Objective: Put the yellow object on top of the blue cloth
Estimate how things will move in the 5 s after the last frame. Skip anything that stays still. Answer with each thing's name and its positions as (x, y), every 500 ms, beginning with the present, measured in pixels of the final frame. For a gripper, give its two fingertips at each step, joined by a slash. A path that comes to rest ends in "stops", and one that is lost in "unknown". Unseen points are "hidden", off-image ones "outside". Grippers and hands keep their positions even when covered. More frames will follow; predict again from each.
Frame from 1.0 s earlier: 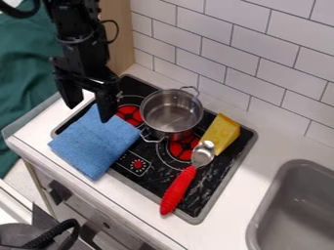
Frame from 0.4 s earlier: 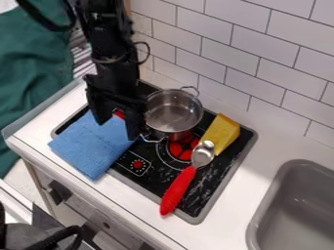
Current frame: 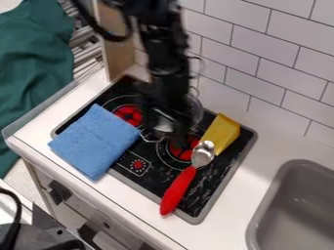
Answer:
yellow cheese wedge: (220, 134) (220, 134) (220, 134) (219, 134) (216, 133) (217, 126) (195, 104) (138, 80) (91, 105) (88, 125) (89, 129)
steel pot: (171, 114) (171, 114) (171, 114) (170, 114) (165, 113) stops
black robot gripper: (148, 129)/(180, 146) (181, 119)/(213, 136) (214, 109)/(246, 126) (208, 115)/(241, 133) (203, 125)/(232, 142) (203, 121)/(230, 136) (181, 98)/(209, 111) (125, 74)/(152, 86) (80, 99)/(101, 112) (74, 117)/(97, 130) (68, 116)/(96, 130)

